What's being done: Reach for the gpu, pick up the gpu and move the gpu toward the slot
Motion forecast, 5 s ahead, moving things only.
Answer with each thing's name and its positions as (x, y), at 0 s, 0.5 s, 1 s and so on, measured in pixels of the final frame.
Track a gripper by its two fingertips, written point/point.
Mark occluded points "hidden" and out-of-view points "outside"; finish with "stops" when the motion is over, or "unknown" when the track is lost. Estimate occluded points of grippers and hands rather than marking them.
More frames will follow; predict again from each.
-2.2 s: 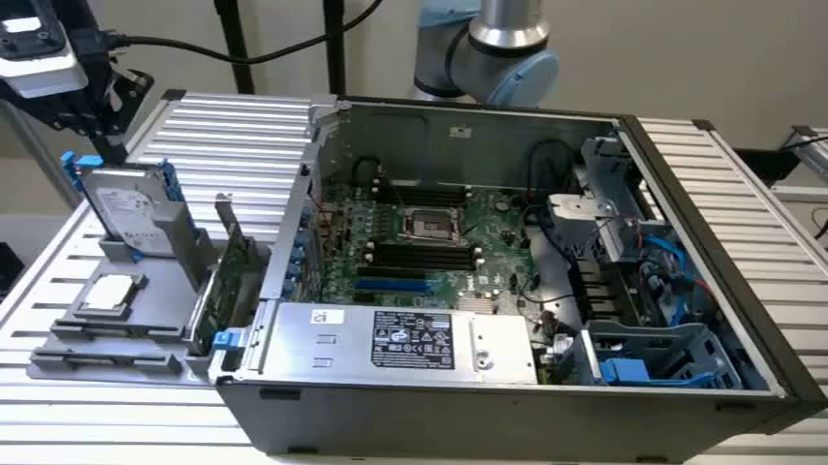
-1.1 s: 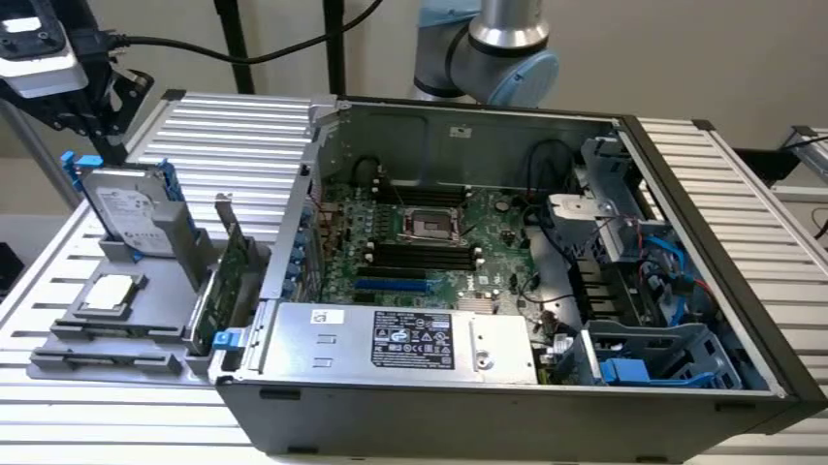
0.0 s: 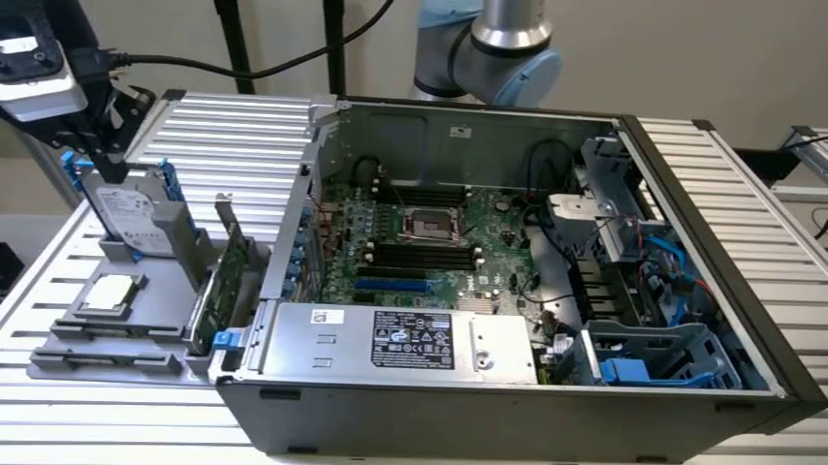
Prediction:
gripper: (120, 181)/(119, 181) (133, 192)/(132, 192) (149, 202)/(149, 202) (166, 213)/(165, 213) (181, 223)/(180, 223) (186, 229)/(185, 229) (186, 229)/(185, 229) (186, 229)/(185, 229) (187, 230)/(184, 229) (197, 230)/(174, 229) (206, 232)/(165, 231)

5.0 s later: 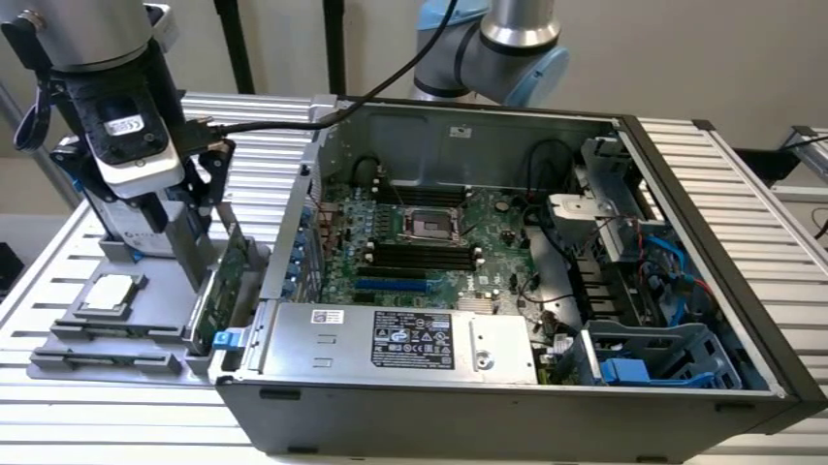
gripper: (206, 232)/(165, 231) (206, 234)/(165, 234) (206, 234)/(165, 234) (207, 235)/(166, 234) (208, 240)/(168, 239) (211, 246)/(171, 246) (213, 252)/(174, 251) (215, 258)/(177, 257) (218, 264)/(180, 263) (220, 269)/(183, 268) (223, 275)/(186, 273)

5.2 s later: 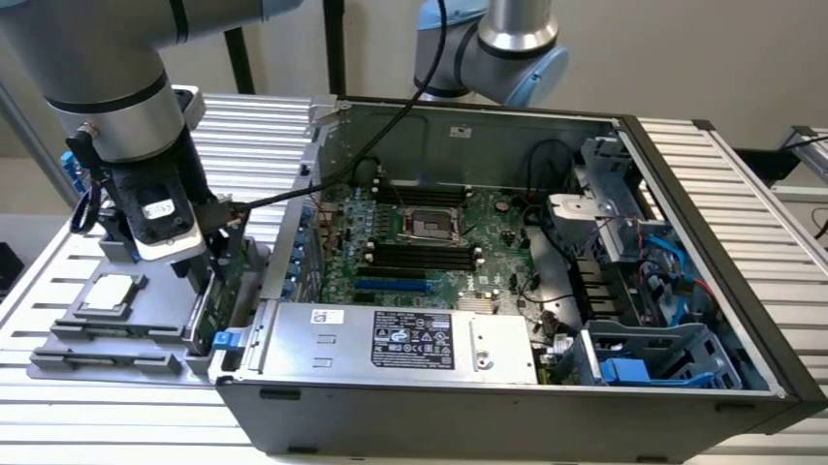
gripper: (224, 277)/(188, 275) (226, 282)/(190, 280) (228, 287)/(193, 285) (230, 291)/(196, 289) (229, 291)/(197, 289) (227, 291)/(201, 290) stops

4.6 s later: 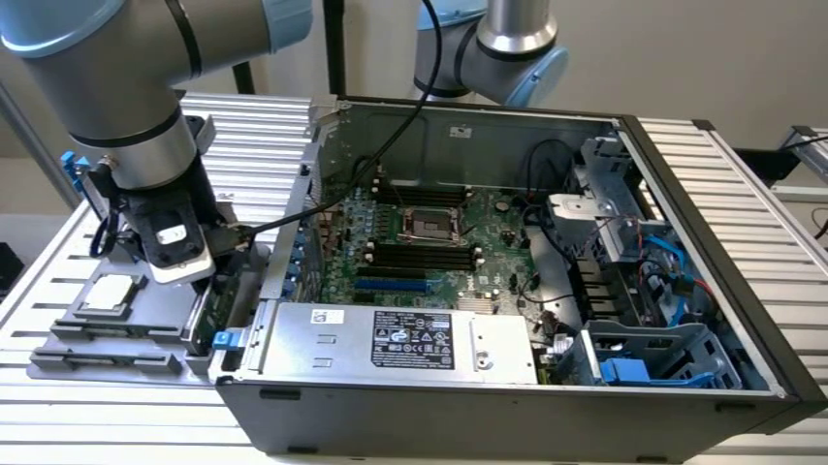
green graphics card: (219, 287) (218, 287) (217, 287) (217, 286) (214, 282) (211, 275) (208, 267) (207, 258) (205, 249) (203, 240) (207, 228)
gripper: (221, 291)/(207, 291) (221, 291)/(206, 290) (221, 291)/(206, 290) (221, 289)/(206, 288) (219, 285)/(204, 285) (216, 279)/(201, 278) (212, 269)/(196, 268) (207, 255)/(191, 254) (205, 240)/(187, 239) (207, 225)/(189, 224) (217, 208)/(199, 207)

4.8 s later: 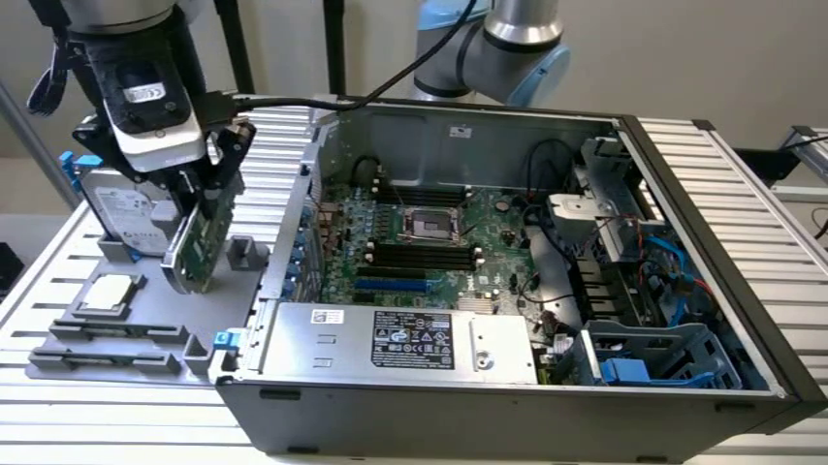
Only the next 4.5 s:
green graphics card: (202, 235) (216, 217) (233, 202) (252, 190) (276, 186) (301, 183) (329, 183) (358, 183) (387, 183) (415, 183)
gripper: (213, 214)/(194, 214) (225, 197)/(206, 196) (243, 178)/(223, 177) (266, 163)/(246, 162) (291, 156)/(270, 154) (318, 155)/(298, 154) (345, 156)/(325, 155) (373, 157)/(353, 156) (400, 158)/(380, 157) (426, 160)/(407, 158)

